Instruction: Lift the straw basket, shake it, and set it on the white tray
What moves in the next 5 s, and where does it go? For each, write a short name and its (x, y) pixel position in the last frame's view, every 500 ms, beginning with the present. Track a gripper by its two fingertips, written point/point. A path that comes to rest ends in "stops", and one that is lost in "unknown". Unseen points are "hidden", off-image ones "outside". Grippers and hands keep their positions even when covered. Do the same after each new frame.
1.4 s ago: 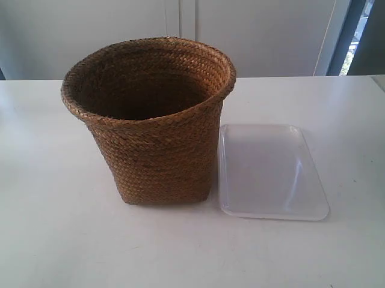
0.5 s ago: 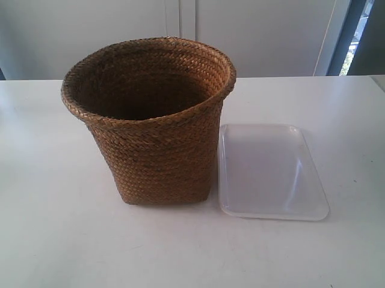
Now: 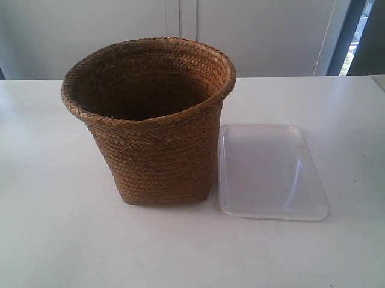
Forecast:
robot's left gripper: outside outside outside outside outside outside outside outside (26, 52)/(29, 51) (38, 37)/(41, 36) (68, 54)/(71, 53)
robot's right gripper: outside outside outside outside outside outside outside outside (309, 47)/(309, 47) (288, 17)/(290, 18) (261, 15)/(287, 24)

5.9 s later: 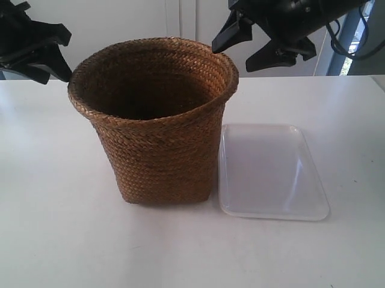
robot's left gripper: (53, 79)/(79, 72) (52, 77)/(78, 69) (56, 67)/(82, 57) (69, 88)/(100, 75) (87, 105)/(117, 93) (87, 107)/(117, 96) (87, 108)/(115, 98) (99, 103)/(109, 99) stops
robot's right gripper: (213, 50)/(244, 68) (217, 52)/(249, 67) (222, 58)/(257, 71) (208, 61)/(247, 71) (205, 85)/(241, 97) (209, 80)/(247, 87) (196, 82)/(233, 85) (215, 85)/(221, 86) (206, 84)/(231, 86) (203, 83)/(233, 87) (206, 93)/(225, 95)

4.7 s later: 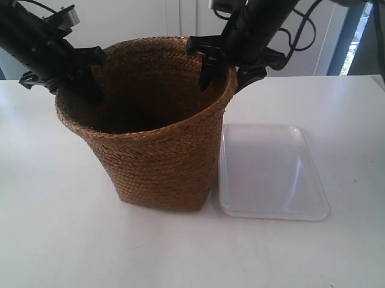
woven straw basket: (150, 122) (150, 113) (150, 81) (147, 86) (148, 82) (146, 86) (146, 85) (144, 77) (146, 81) (154, 88) (155, 88)
red cylinder blocks: hidden hidden (167, 120) (162, 135) (163, 131) (161, 135) (161, 136) (159, 130) (162, 134) (165, 138) (167, 139)
robot's left gripper: (102, 101)/(111, 97) (101, 99)/(110, 95) (102, 56)/(113, 53) (90, 58)/(101, 54) (91, 55)/(101, 51) (91, 58)/(101, 55) (90, 59)/(101, 56) (85, 50)/(95, 47) (88, 56)/(98, 53) (96, 57)/(107, 54) (99, 59)/(110, 56)
robot's right gripper: (198, 90)/(227, 94) (208, 88)/(228, 89) (203, 45)/(224, 44) (212, 59)/(234, 57) (212, 58)/(233, 56) (209, 59)/(231, 57) (211, 64)/(233, 61) (214, 52)/(236, 50) (214, 59)/(236, 56) (226, 75)/(248, 71) (221, 77)/(242, 74)

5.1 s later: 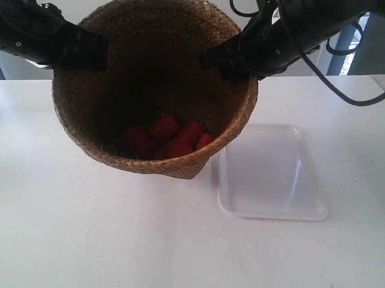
woven straw basket: (155, 88) (151, 97) (146, 66) (145, 96) (142, 101) (140, 101) (138, 99) (139, 85) (136, 107) (134, 115) (137, 126)
red cylinder blocks: (167, 139) (164, 151) (172, 126) (165, 154) (160, 160) (165, 163) (172, 157) (188, 123) (161, 172) (156, 178) (159, 187)
robot's left gripper: (99, 58)/(110, 56) (103, 58)/(113, 56) (96, 21)/(107, 19) (96, 59)/(106, 57) (96, 60)/(107, 59) outside (93, 49)/(103, 48) (82, 47)/(93, 45) (83, 62)/(93, 61) (83, 69)/(94, 68) (84, 80)/(95, 79)
robot's right gripper: (221, 78)/(242, 74) (217, 87)/(238, 83) (202, 35)/(225, 31) (208, 85)/(228, 81) (207, 94)/(228, 90) (204, 12)/(228, 9) (204, 83)/(225, 80) (205, 69)/(226, 67) (205, 91)/(226, 88) (205, 101)/(226, 98) (208, 114)/(228, 110)

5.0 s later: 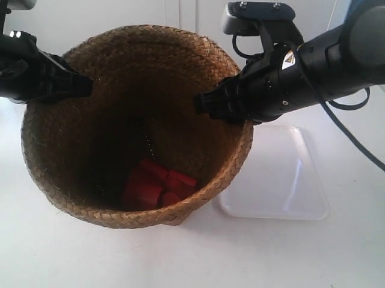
woven straw basket: (137, 126) (130, 123) (125, 121) (123, 119) (120, 93) (117, 121) (119, 110) (139, 88) (160, 65) (203, 74) (245, 83)
red cylinder blocks: (159, 187) (154, 180) (150, 177) (148, 178) (162, 110) (144, 181) (164, 123) (171, 128) (177, 133) (210, 136) (243, 140)
robot's left gripper: (84, 80)/(95, 79) (70, 38)/(80, 35) (77, 60)/(87, 59) (71, 71)/(81, 69) (52, 40)/(62, 38) (60, 68)/(70, 67) (54, 56)/(64, 54) (57, 57)/(67, 54) (90, 13)/(98, 6) (160, 26)/(169, 20) (199, 60)/(208, 53)
robot's right gripper: (208, 114)/(228, 110) (205, 67)/(227, 66) (200, 102)/(221, 100) (198, 105)/(219, 103) (198, 70)/(220, 71) (197, 102)/(218, 100) (200, 83)/(222, 82) (198, 92)/(221, 90) (240, 44)/(264, 45) (310, 29)/(335, 28) (332, 61)/(355, 56)

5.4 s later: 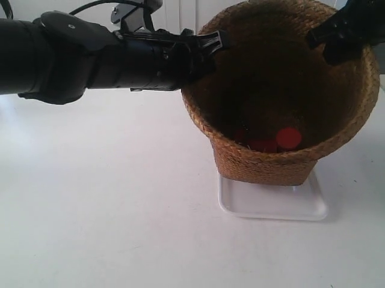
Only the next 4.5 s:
woven straw basket: (279, 91) (280, 95) (282, 99) (285, 105) (286, 106) (290, 108) (293, 109) (286, 111) stops
red cylinder blocks: (269, 142) (273, 147) (276, 152) (281, 157) (283, 158) (287, 159) hidden hidden hidden hidden
robot's left gripper: (208, 63)/(217, 55) (210, 70)/(219, 62) (211, 72)/(220, 65) (214, 79)/(223, 72) (215, 80)/(224, 73) (210, 81)/(229, 65) (211, 79)/(229, 64) (191, 34)/(211, 16) outside outside
robot's right gripper: (327, 63)/(348, 56) (327, 62)/(347, 52) (325, 67)/(344, 57) (330, 72)/(350, 62) (331, 72)/(351, 62) (331, 74)/(355, 61) (323, 72)/(352, 57) (327, 49)/(361, 35) outside outside

